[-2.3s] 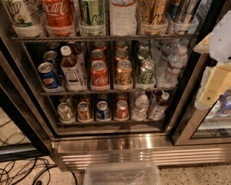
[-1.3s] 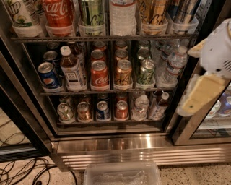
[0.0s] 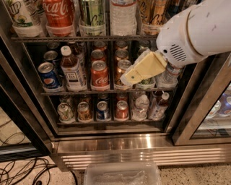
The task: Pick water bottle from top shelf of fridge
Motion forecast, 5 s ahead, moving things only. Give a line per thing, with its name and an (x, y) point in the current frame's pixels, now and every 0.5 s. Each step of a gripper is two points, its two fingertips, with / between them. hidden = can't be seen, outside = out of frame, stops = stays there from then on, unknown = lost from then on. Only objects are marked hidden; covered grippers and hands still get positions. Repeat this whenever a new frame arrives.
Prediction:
robot gripper with yellow fingers: (123, 82)/(161, 43) (112, 78)/(156, 36) (101, 74)/(152, 30) (94, 66)/(152, 23) (95, 47)/(160, 13) (96, 33)/(165, 8) (96, 32)/(166, 9) (102, 29)/(160, 8) (105, 30)/(160, 6) (105, 27)/(151, 6) (101, 25)/(142, 5)

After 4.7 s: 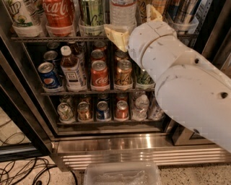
robot gripper with yellow fingers: (105, 26)/(149, 5) (101, 24)/(141, 4) (100, 20)/(138, 2) (103, 17)/(141, 0) (104, 15)/(143, 0) (104, 14)/(142, 0) (104, 14)/(141, 0) (103, 12)/(140, 0) (104, 10)/(139, 0) (107, 7)/(137, 0) (109, 6)/(135, 0)

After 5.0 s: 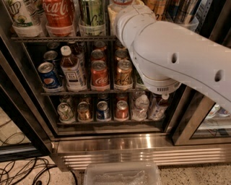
clear plastic water bottle: (123, 15) (123, 13) (125, 7) (129, 5) (136, 7) (139, 12) (138, 16) (142, 25) (139, 28) (135, 46) (127, 66)
robot gripper with yellow fingers: (109, 6)/(135, 0) (110, 3)/(135, 0) (112, 0)/(136, 0) (116, 0)/(140, 0) (122, 0)/(148, 0) (125, 8)/(150, 7) (123, 14)/(149, 12) (125, 28)/(151, 25) (121, 33)/(147, 29) (116, 57)/(142, 53) (109, 79)/(136, 74)

